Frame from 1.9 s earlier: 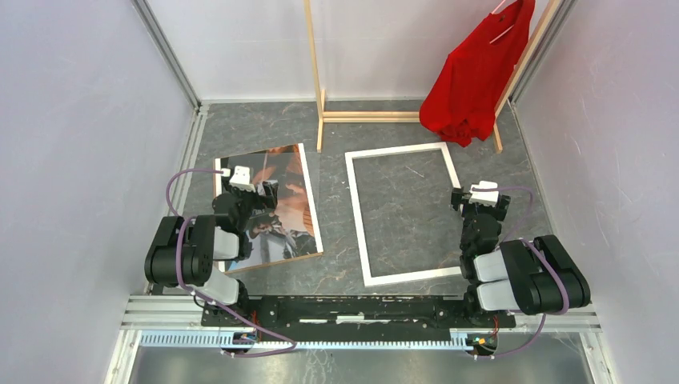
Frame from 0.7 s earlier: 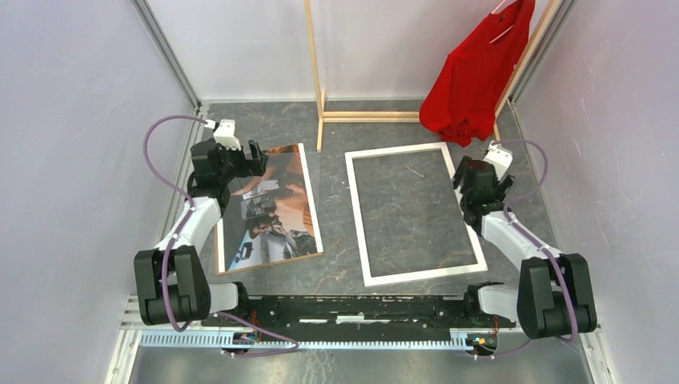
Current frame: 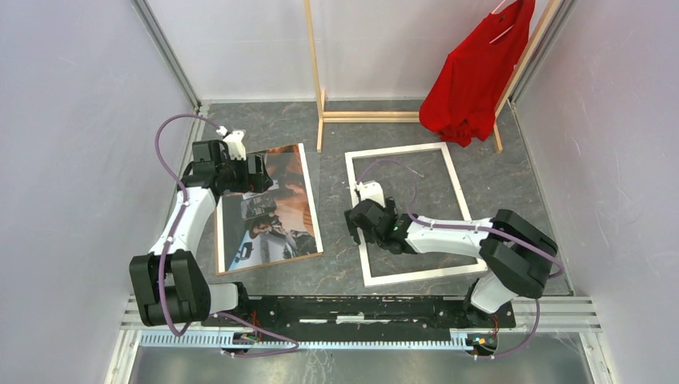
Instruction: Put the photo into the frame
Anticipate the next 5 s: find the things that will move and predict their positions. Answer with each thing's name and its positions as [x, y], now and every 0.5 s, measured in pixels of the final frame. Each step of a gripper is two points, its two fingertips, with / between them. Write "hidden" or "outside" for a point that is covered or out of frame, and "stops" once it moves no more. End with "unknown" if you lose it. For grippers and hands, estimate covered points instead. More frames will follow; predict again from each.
wooden picture frame: [410, 211] [409, 211] [399, 210] [379, 203] [354, 200] [350, 199] [358, 200] [375, 166] [349, 160] [332, 184] [330, 195]
robot's left gripper: [246, 180]/[271, 182] [247, 185]/[272, 188] [243, 188]/[269, 190] [252, 188]/[276, 188] [277, 178]/[299, 181] [292, 163]/[316, 166] [304, 158]/[328, 161] [306, 159]/[329, 162] [273, 137]/[300, 138] [275, 144]/[301, 145] [290, 146]/[315, 150]
robot's right gripper: [357, 231]/[384, 223] [349, 235]/[366, 230] [349, 231]/[356, 230] [324, 214]/[330, 215] [308, 197]/[313, 199] [306, 189]/[316, 192] [307, 185]/[325, 185] [328, 187]/[333, 187] [310, 161]/[315, 163] [302, 182]/[305, 186] [309, 188]/[311, 194]

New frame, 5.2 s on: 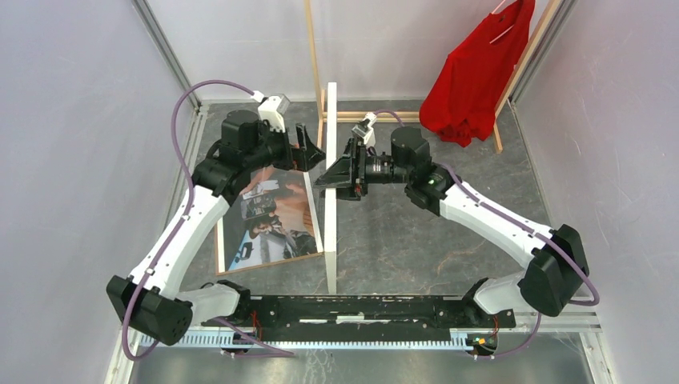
wooden picture frame: [331, 194] [356, 196] [365, 200] [380, 209] [384, 207] stops
robot's left gripper: [299, 150]/[324, 154] [309, 151]/[335, 157] [295, 181]/[321, 191] [286, 192]/[309, 207] [284, 187]/[308, 202] [281, 180]/[306, 194] [280, 178]/[305, 194] [257, 165]/[284, 175] [186, 179]/[215, 180] [193, 202]/[221, 203] [198, 206]/[221, 208]
robot's right gripper: [315, 183]/[322, 193] [355, 174]/[371, 177] [396, 187]/[403, 187] [423, 199]/[430, 199] [435, 210]/[442, 210] [436, 210]/[443, 210] [432, 210]/[450, 208] [373, 194]/[401, 187] [302, 197]/[327, 191] [301, 200]/[325, 199] [298, 193]/[321, 196]

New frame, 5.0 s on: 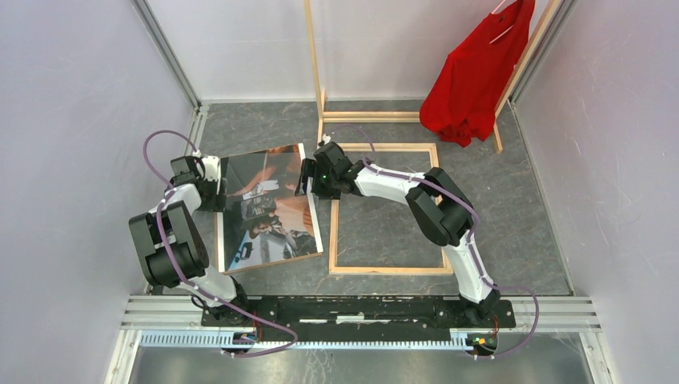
wooden picture frame: [389, 207] [389, 207] [389, 207] [389, 207] [389, 207] [389, 207] [389, 207] [387, 208] [370, 215] stops
clear plastic sheet: [265, 207] [265, 207] [265, 205] [292, 203] [340, 203] [381, 206] [386, 205] [378, 204] [368, 213] [365, 210] [364, 207]
robot's left gripper: [198, 206]/[221, 208] [199, 203]/[220, 206] [199, 202]/[221, 206] [196, 203]/[223, 207] [189, 173]/[218, 182] [259, 172]/[282, 187] [292, 180]/[312, 198] [296, 184]/[316, 200] [294, 183]/[314, 197] [292, 183]/[307, 193] [292, 188]/[306, 197]
robot's right gripper: [298, 193]/[321, 196] [298, 192]/[317, 198] [293, 185]/[310, 190] [297, 191]/[298, 191] [355, 184]/[355, 184] [422, 203]/[422, 203] [425, 193]/[425, 193] [413, 193]/[413, 193] [407, 210]/[407, 210] [404, 201]/[404, 201] [403, 195]/[403, 195]

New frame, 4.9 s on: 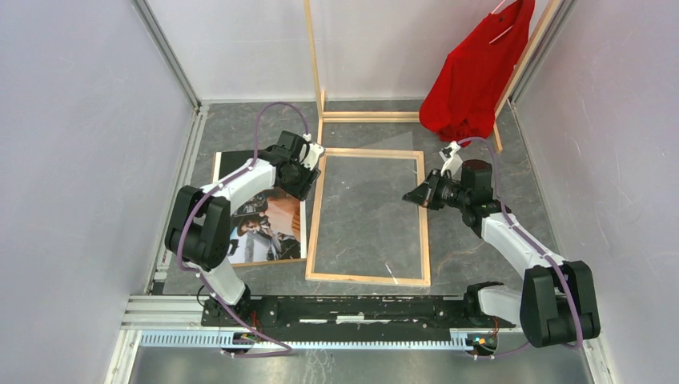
clear plastic sheet: [364, 208] [364, 199] [366, 202] [365, 205] [361, 210] [359, 210] [358, 210] [355, 205] [355, 194] [350, 191] [340, 194]
robot's left gripper: [292, 187]/[306, 197] [284, 185]/[299, 193] [280, 183]/[295, 190] [284, 189]/[298, 197] [292, 198]/[306, 206] [294, 199]/[305, 205] [295, 200]/[304, 205] [294, 200]/[300, 204] [272, 181]/[278, 182] stops
robot's right gripper: [403, 197]/[403, 197] [399, 187]/[399, 187] [402, 186]/[402, 186] [402, 190]/[402, 190] [401, 201]/[401, 201] [399, 192]/[399, 192] [398, 196]/[398, 196] [388, 192]/[388, 192] [389, 177]/[389, 177] [377, 172]/[377, 172] [376, 178]/[376, 178]

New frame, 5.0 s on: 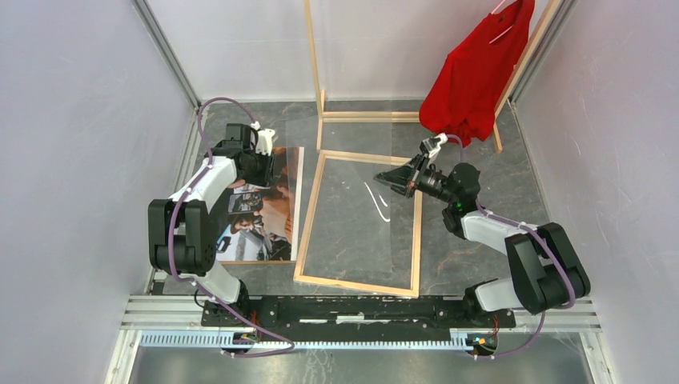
clear plastic sheet: [339, 193] [352, 208] [359, 217] [361, 219] [363, 221] [363, 221] [363, 221] [364, 221] [372, 221] stops
robot's left gripper: [268, 182]/[274, 184] [268, 183]/[274, 185] [268, 184]/[274, 186] [270, 185]/[276, 186] [273, 184]/[279, 186] [277, 188]/[282, 190] [282, 192]/[287, 194] stops
robot's right gripper: [375, 176]/[375, 176] [391, 197]/[391, 197] [396, 205]/[396, 205] [401, 205]/[401, 205] [403, 208]/[403, 208] [402, 206]/[402, 206] [402, 206]/[402, 206] [400, 206]/[407, 212] [399, 202]/[418, 208] [401, 200]/[426, 204] [401, 202]/[426, 205]

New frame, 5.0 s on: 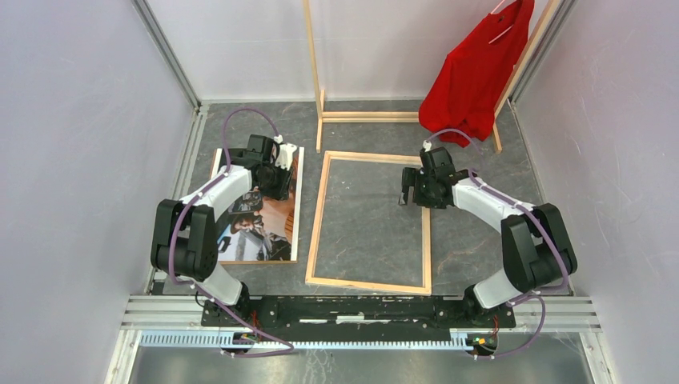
robot's left gripper: [283, 196]/[288, 198] [283, 195]/[288, 197] [285, 195]/[290, 198] [287, 196]/[292, 199] [304, 210]/[307, 213] [310, 217]/[313, 220] [313, 209]/[316, 211] [292, 191]/[305, 199] [195, 166]/[220, 169] [187, 187]/[212, 188] [186, 184]/[210, 186]
robot's right gripper: [401, 202]/[426, 205] [397, 201]/[421, 204] [395, 200]/[419, 203] [382, 176]/[400, 178] [398, 175]/[423, 178] [415, 222]/[440, 227] [407, 209]/[429, 216] [413, 192]/[438, 198] [302, 167]/[328, 162] [284, 189]/[308, 186] [283, 188]/[307, 186]

